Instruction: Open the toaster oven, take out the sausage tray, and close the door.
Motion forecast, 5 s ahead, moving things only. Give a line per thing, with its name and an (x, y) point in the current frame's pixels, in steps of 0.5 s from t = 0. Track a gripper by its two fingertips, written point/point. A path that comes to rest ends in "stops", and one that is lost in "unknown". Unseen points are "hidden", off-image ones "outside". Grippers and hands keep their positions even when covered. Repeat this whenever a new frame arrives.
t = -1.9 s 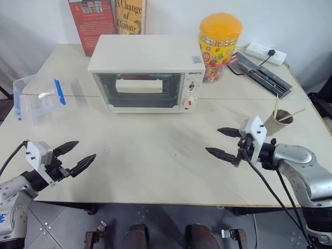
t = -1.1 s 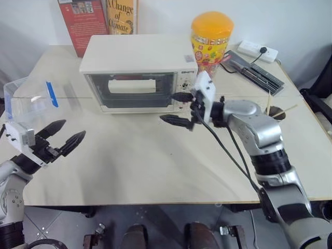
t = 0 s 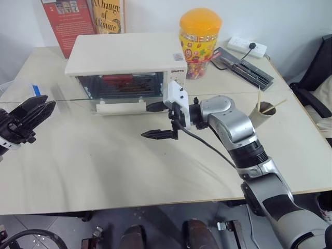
glass toaster oven door with white handle: (123, 106) (124, 114) (129, 120) (131, 128) (130, 130) (129, 131) (128, 131) (129, 131) (129, 130) (130, 129) (127, 129)
metal baking tray: (126, 86) (126, 86) (131, 85) (131, 85) (129, 85) (127, 86) (125, 86) (125, 89) (126, 93) (129, 97) (126, 98)
red sausage: (117, 77) (117, 77) (122, 76) (122, 76) (121, 76) (119, 77) (117, 77) (117, 80) (118, 84) (119, 89) (116, 90)
left gripper: (48, 96)/(56, 102) (79, 102)/(82, 104) (97, 116)/(99, 118) (108, 131)/(110, 133) (103, 132)/(109, 134) (90, 124)/(102, 126) (77, 117)/(96, 119) (77, 105)/(96, 108) (80, 92)/(98, 95) (83, 85)/(101, 89) (83, 84)/(100, 88)
right gripper: (146, 108)/(141, 135) (147, 118)/(141, 143) (175, 138)/(173, 163) (153, 131)/(152, 135) (138, 120)/(137, 119) (134, 111)/(134, 109) (130, 102)/(130, 99) (130, 102)/(130, 99) (131, 106)/(131, 103) (133, 110)/(132, 107) (133, 112)/(136, 101)

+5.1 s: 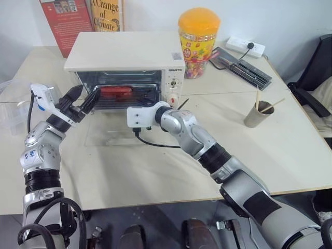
glass toaster oven door with white handle: (127, 129) (128, 128) (129, 127) (129, 128) (131, 127) stops
metal baking tray: (125, 98) (127, 98) (127, 107) (129, 113) (123, 119) (122, 127) (125, 128) (126, 130) (130, 130) (126, 131) (110, 135)
red sausage: (116, 90) (117, 90) (117, 100) (115, 105) (107, 110) (105, 117) (108, 120) (110, 122) (113, 123) (107, 122) (89, 126)
left gripper: (83, 85)/(100, 88) (85, 83)/(102, 88) (84, 88)/(100, 93) (81, 107)/(91, 111) (98, 118)/(94, 124) (106, 125)/(105, 130) (108, 127)/(107, 131) (110, 129)/(108, 133) (116, 131)/(114, 135) (112, 131)/(111, 135) (96, 135)/(95, 140)
right gripper: (133, 112)/(137, 99) (137, 107)/(136, 104) (143, 116)/(142, 113) (146, 121)/(145, 119) (142, 125)/(141, 122) (144, 129)/(143, 127) (146, 130)/(145, 128) (147, 130)/(146, 127) (146, 141)/(140, 114) (158, 148)/(154, 123) (177, 149)/(175, 132)

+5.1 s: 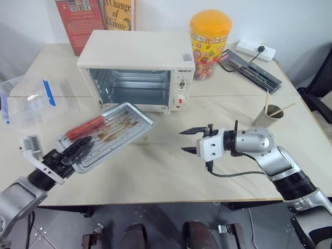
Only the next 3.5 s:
glass toaster oven door with white handle: (133, 127) (135, 127) (133, 127) (131, 110) (127, 90) (127, 85) stops
metal baking tray: (106, 136) (68, 145) (31, 152) (39, 155) (54, 159) (86, 156) (123, 153) (153, 150)
red sausage: (85, 128) (47, 143) (4, 155) (15, 154) (33, 157) (77, 148) (123, 142) (161, 137)
left gripper: (92, 136)/(91, 141) (55, 149)/(57, 153) (12, 161)/(16, 165) (22, 164)/(25, 168) (40, 166)/(42, 170) (73, 159)/(74, 163) (109, 152)/(108, 155) (138, 146)/(136, 149)
right gripper: (181, 148)/(179, 133) (173, 144)/(172, 143) (161, 151)/(160, 150) (157, 121)/(156, 120) (153, 83)/(152, 81) (167, 89)/(166, 95) (191, 104)/(189, 121) (213, 115)/(210, 141)

